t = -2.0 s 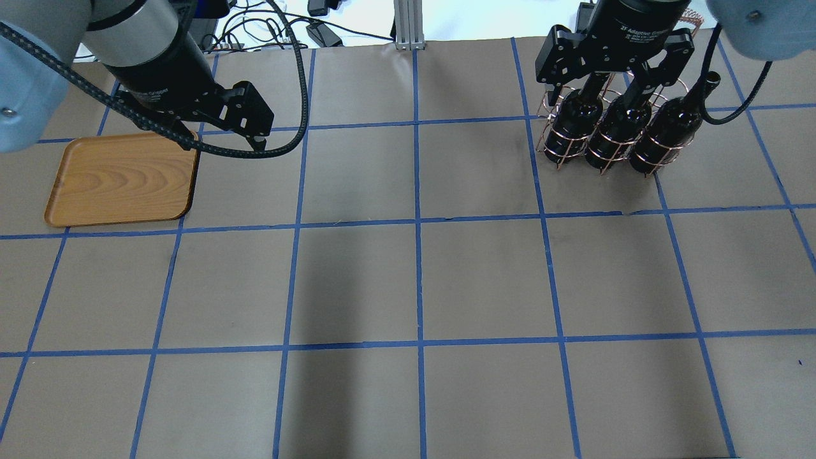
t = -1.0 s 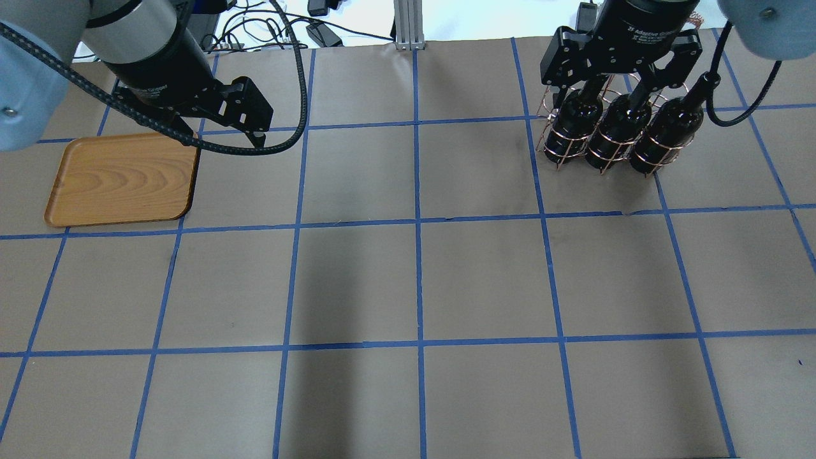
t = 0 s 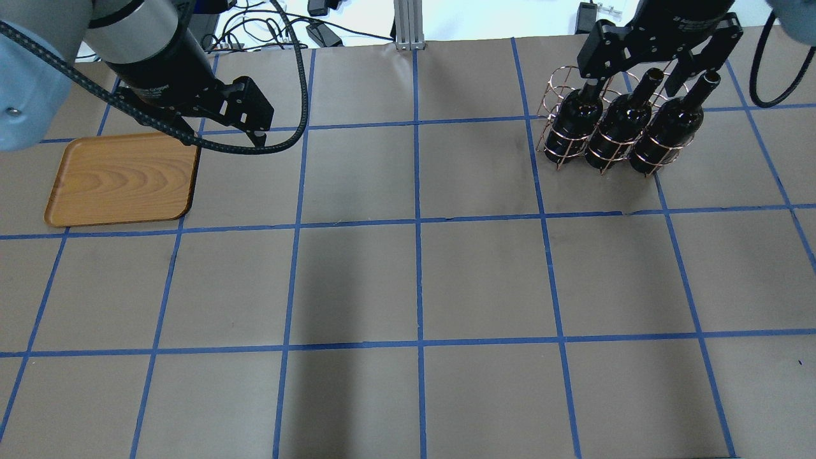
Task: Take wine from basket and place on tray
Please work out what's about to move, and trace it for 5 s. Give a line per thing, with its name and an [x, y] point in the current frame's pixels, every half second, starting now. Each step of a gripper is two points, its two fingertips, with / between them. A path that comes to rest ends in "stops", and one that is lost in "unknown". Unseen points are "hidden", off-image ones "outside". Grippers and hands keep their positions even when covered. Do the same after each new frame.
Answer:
robot's right gripper: [595, 93]/[666, 90] [653, 69]/[720, 59] [651, 71]/[707, 62] [638, 81]/[689, 74] [633, 93]/[680, 90] [634, 99]/[672, 97] [641, 99]/[663, 97] [640, 93]/[662, 92] [630, 90]/[665, 89] [631, 90]/[663, 88] [637, 89]/[656, 88]

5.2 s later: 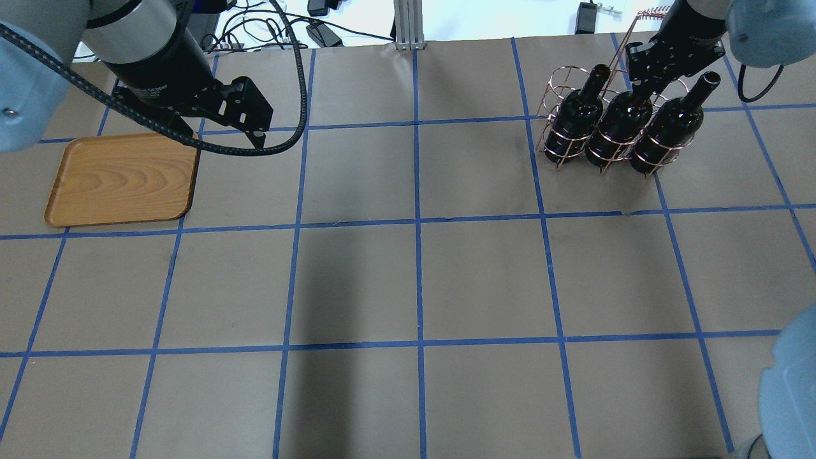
dark wine bottle: [624, 121] [638, 106] [658, 95] [596, 113] [518, 138] [429, 177] [387, 226] [372, 249] [366, 257] stops
robot's left gripper: [192, 139]/[259, 142] [191, 139]/[258, 142] [191, 139]/[258, 142] [191, 139]/[258, 143] [189, 139]/[256, 142] [170, 134]/[237, 139] [144, 130]/[212, 136] [144, 132]/[212, 138] [146, 135]/[213, 140] [146, 136]/[213, 141] [167, 146]/[235, 142]
robot's right gripper: [639, 88]/[658, 87] [658, 65]/[679, 63] [692, 49]/[718, 47] [648, 62]/[674, 62] [520, 92]/[545, 95] [413, 142]/[434, 148] [374, 197]/[394, 203] [357, 222]/[377, 229] [353, 230]/[374, 238] [331, 189]/[390, 205] [419, 118]/[480, 123]

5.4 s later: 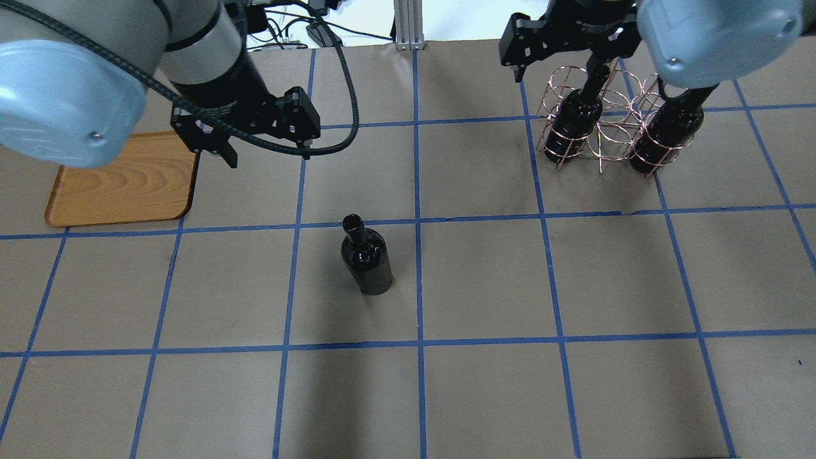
dark wine bottle: [366, 258] [366, 258] [366, 258] [366, 258] [366, 258] [366, 258] [366, 258] [367, 259] [364, 248] [307, 210] [212, 185]
robot's left gripper: [237, 162]/[303, 153] [298, 194]/[360, 189] [312, 213]/[372, 209] [318, 224]/[376, 221] [326, 231]/[378, 228] [332, 233]/[378, 230] [335, 236]/[377, 233] [346, 238]/[369, 236] [345, 230]/[365, 229] [286, 188]/[307, 189] [163, 139]/[184, 139]
robot's right gripper: [519, 77]/[586, 73] [545, 114]/[613, 103] [531, 132]/[597, 124] [525, 139]/[591, 134] stops

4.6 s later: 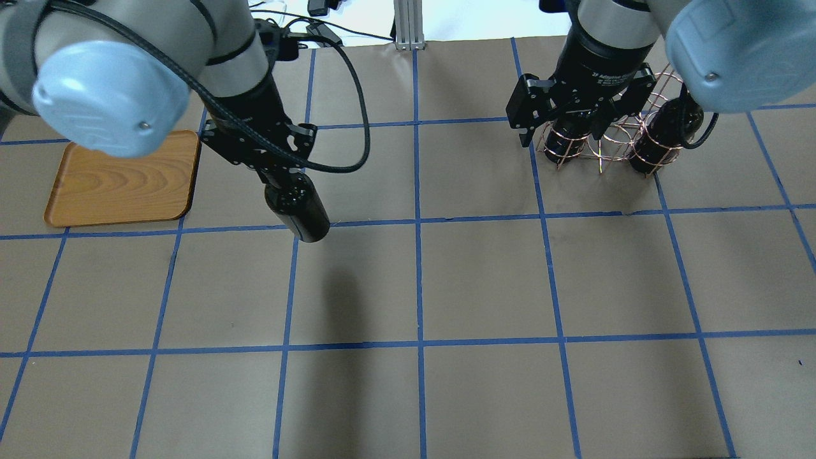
dark wine bottle: [294, 201] [189, 181] [88, 161] [67, 149] [70, 155] stops
robot's left gripper: [265, 176]/[286, 177] [134, 137]/[154, 138] [31, 134]/[51, 134] [9, 121]/[29, 121] [14, 131]/[31, 130] [15, 135]/[32, 134] [12, 138]/[29, 136] [4, 136]/[35, 134] outside/[36, 120] [55, 103]/[96, 101] [158, 98]/[206, 95]
robot's right gripper: [526, 140]/[591, 134] [526, 141]/[591, 135] [525, 144]/[591, 138] [526, 145]/[592, 140] [530, 145]/[596, 138] [533, 140]/[599, 133] [544, 132]/[612, 122] [545, 132]/[613, 123] [545, 134]/[612, 124] [548, 149]/[616, 139] [546, 151]/[613, 142]

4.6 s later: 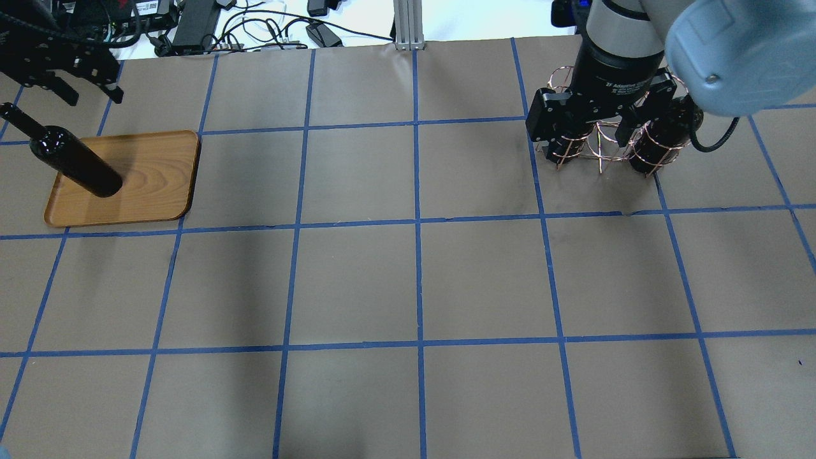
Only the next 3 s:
robot's left gripper: [76, 100]/[119, 98] [171, 101]/[221, 98] [180, 116]/[245, 117] [176, 120]/[246, 120] stops

